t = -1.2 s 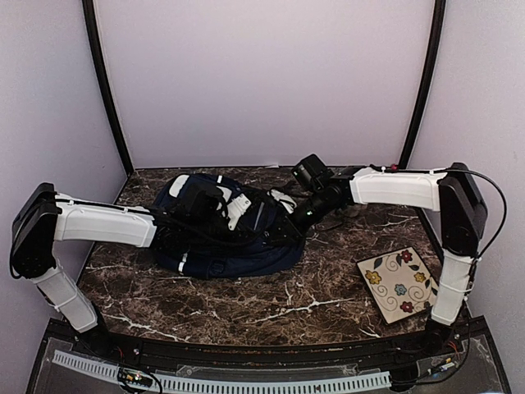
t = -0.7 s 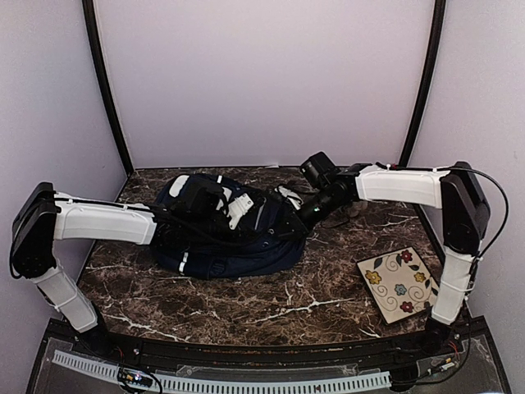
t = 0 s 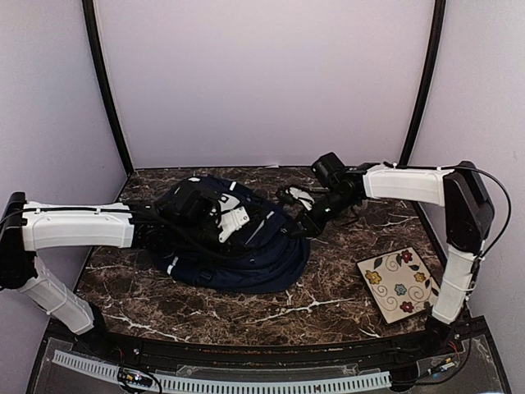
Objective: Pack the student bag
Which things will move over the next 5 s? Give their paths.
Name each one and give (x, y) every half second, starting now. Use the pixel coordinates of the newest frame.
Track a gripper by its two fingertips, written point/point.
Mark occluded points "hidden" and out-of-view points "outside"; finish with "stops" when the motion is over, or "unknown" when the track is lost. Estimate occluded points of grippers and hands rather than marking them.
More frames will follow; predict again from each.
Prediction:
navy blue backpack: (230, 236) (220, 245) (219, 245) (218, 245) (216, 246) (212, 250) (211, 253) (211, 254) (211, 254) (209, 252) (204, 251)
robot's left gripper: (243, 247)/(244, 251) (207, 239)/(218, 256) (241, 250)/(253, 266) (242, 257)/(246, 264) (235, 257)/(236, 259) (204, 257)/(210, 277) (233, 260)/(240, 281) (237, 269)/(239, 275) (237, 268)/(237, 270) (232, 263)/(233, 266) (227, 262)/(229, 267)
robot's right gripper: (288, 236)/(289, 235) (259, 261)/(259, 261) (261, 263)/(261, 262) (265, 263)/(266, 263) (286, 243)/(286, 242) (270, 266)/(270, 265) (275, 278)/(277, 270) (270, 283)/(273, 275) (266, 275)/(267, 273) (270, 246)/(271, 245) (261, 242)/(264, 239)

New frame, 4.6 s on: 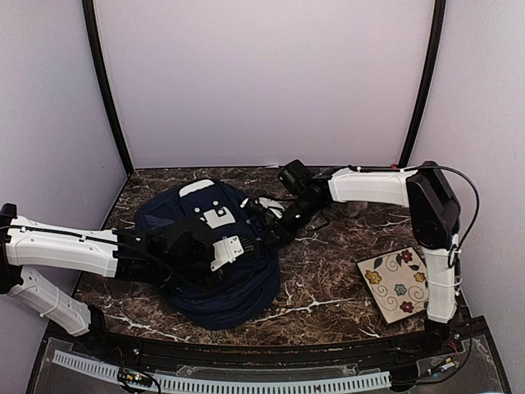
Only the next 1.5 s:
robot's left gripper: (231, 262)/(232, 265) (225, 256)/(231, 270) (178, 187)/(204, 210) (146, 166)/(182, 174)
robot's right gripper: (265, 244)/(265, 243) (270, 235)/(275, 230) (312, 172)/(320, 164) (370, 137)/(395, 132)

